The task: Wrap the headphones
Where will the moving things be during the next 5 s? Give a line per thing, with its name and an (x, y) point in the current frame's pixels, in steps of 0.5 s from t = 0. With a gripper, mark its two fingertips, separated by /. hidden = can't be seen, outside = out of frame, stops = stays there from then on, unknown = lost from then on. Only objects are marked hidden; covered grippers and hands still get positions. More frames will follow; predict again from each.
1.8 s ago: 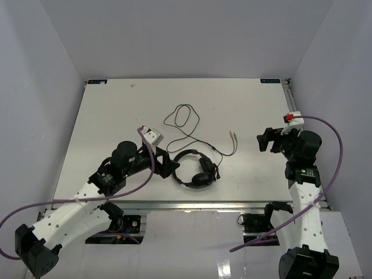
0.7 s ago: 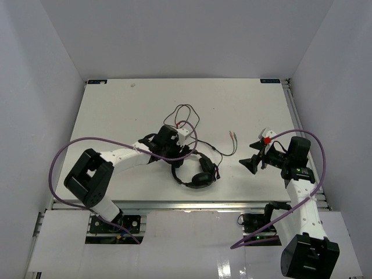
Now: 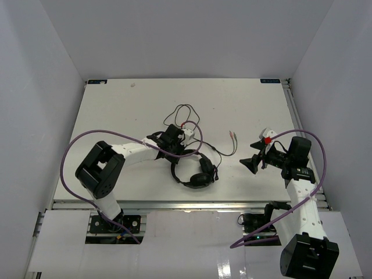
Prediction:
black wired headphones: (195, 169) (195, 166) (194, 163) (207, 132) (212, 103) (200, 91) (188, 81) (178, 67) (175, 67) (183, 94) (188, 103)
robot's left gripper: (177, 160)/(178, 161) (175, 155)/(177, 156) (176, 149)/(177, 150) (186, 134)/(188, 135) (190, 97)/(192, 97) (172, 86)/(174, 86) (166, 85)/(167, 85) (152, 81)/(154, 80) (149, 78)/(151, 77) (153, 102)/(155, 101) (161, 115)/(162, 114)
robot's right gripper: (240, 160)/(250, 145) (237, 167)/(241, 148) (217, 153)/(214, 132) (207, 161)/(200, 142) (194, 159)/(187, 143) (188, 154)/(187, 140) (187, 150)/(186, 138) (188, 144)/(188, 143) (196, 136)/(196, 136) (204, 124)/(204, 124) (204, 128)/(204, 127)

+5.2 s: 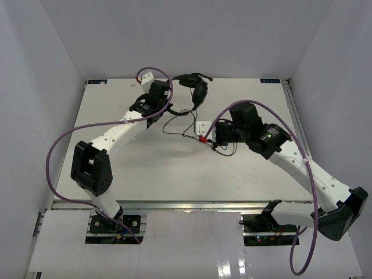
black wired headphones: (188, 93) (194, 102) (194, 94) (195, 96) (195, 128) (196, 139) (202, 145) (203, 151) (208, 142) (216, 87) (193, 54)
robot's left gripper: (164, 104)/(165, 103) (172, 113)/(174, 112) (173, 107)/(175, 106) (174, 108)/(175, 107) (171, 132)/(172, 132) (174, 133)/(176, 133) (185, 136)/(187, 137) (185, 135)/(186, 137) (195, 115)/(196, 117) (194, 78)/(196, 78) (158, 56)/(160, 55)
robot's right gripper: (202, 136)/(202, 135) (200, 145)/(200, 144) (204, 159)/(204, 159) (201, 149)/(200, 149) (209, 124)/(209, 123) (215, 113)/(215, 113) (217, 115)/(217, 115) (213, 120)/(213, 120) (203, 131)/(204, 127) (194, 138)/(192, 132) (188, 143)/(188, 143)

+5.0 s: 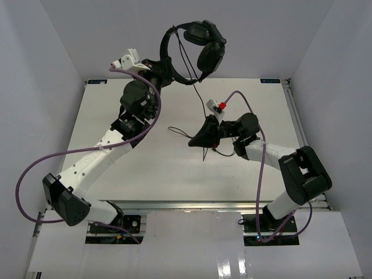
black wired headphones: (195, 52) (168, 72) (185, 130) (183, 136) (180, 135) (180, 138) (181, 142) (185, 148) (208, 123) (214, 77) (191, 45)
robot's left gripper: (167, 58)/(169, 57) (141, 77)/(143, 76) (159, 117)/(161, 117) (162, 119)/(163, 120) (155, 116)/(157, 117) (156, 120)/(158, 121) (163, 125)/(164, 126) (168, 126)/(170, 128) (188, 102)/(189, 103) (188, 62)/(190, 63) (151, 42)/(154, 41)
robot's right gripper: (188, 143)/(188, 143) (189, 140)/(189, 139) (201, 110)/(202, 109) (209, 109)/(209, 108) (202, 111)/(202, 110) (216, 106)/(216, 105) (216, 100)/(217, 99) (219, 105)/(220, 104) (205, 114)/(206, 113) (186, 135)/(186, 132) (182, 151)/(182, 150)

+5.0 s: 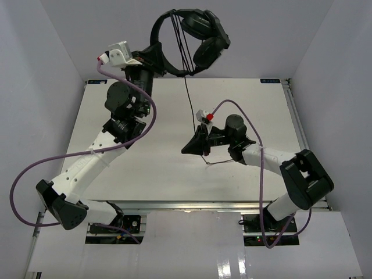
black wired headphones: (192, 42) (167, 74) (177, 132) (189, 137) (197, 101) (198, 68) (196, 56) (192, 48) (191, 42) (184, 83) (189, 135)
robot's left gripper: (156, 43)/(158, 42) (129, 75)/(131, 75) (156, 116)/(158, 117) (175, 117)/(176, 119) (185, 79)/(186, 80) (181, 58)/(182, 58) (173, 48)/(174, 48) (167, 41)/(168, 41) (163, 39)/(165, 39) (143, 65)/(146, 65) (168, 117)/(169, 118)
robot's right gripper: (181, 151)/(181, 150) (184, 142)/(184, 142) (207, 105)/(207, 105) (209, 112)/(209, 111) (196, 127)/(196, 125) (193, 138)/(193, 136) (190, 145)/(190, 143) (189, 149)/(189, 148) (189, 150)/(189, 150) (196, 140)/(196, 140) (220, 117)/(220, 116)

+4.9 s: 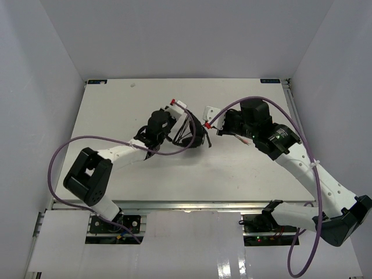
black wired headphones: (188, 131) (192, 148) (198, 148) (202, 147) (202, 143) (203, 139) (205, 138) stops
robot's left gripper: (166, 113)/(168, 114) (178, 123)/(180, 125) (183, 127)/(184, 129) (188, 131)/(189, 131) (185, 133)/(187, 134) (184, 133)/(186, 133) (180, 129)/(191, 129) (174, 125)/(190, 129) (157, 138)/(172, 151) (148, 136)/(165, 149) (148, 136)/(165, 148)
robot's right gripper: (216, 118)/(216, 118) (221, 115)/(221, 115) (206, 142)/(206, 142) (202, 145)/(202, 145) (205, 142)/(205, 142) (217, 135)/(221, 135) (231, 131)/(242, 131) (243, 132)/(258, 126) (257, 138)/(275, 135) (264, 144)/(282, 145) (266, 142)/(284, 145)

